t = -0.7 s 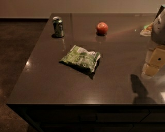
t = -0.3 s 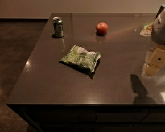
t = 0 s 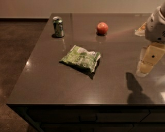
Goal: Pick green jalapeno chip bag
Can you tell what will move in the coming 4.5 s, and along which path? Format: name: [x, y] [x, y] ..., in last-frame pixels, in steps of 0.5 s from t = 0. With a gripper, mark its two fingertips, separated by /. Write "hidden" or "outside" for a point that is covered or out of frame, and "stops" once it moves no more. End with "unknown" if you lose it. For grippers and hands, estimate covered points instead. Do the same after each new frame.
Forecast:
green jalapeno chip bag: [81, 59] [81, 59] [81, 59] [81, 59] [81, 59] [81, 59] [81, 59] [82, 55] [84, 47] [85, 40]
robot gripper: [141, 75]/[136, 33] [122, 71]/[120, 36] [106, 71]/[107, 40] [92, 72]/[94, 43] [77, 74]/[82, 47] [80, 70]/[84, 51] [82, 67]/[86, 54] [85, 60]/[88, 54] [87, 51]/[89, 48] [88, 44]/[89, 41]

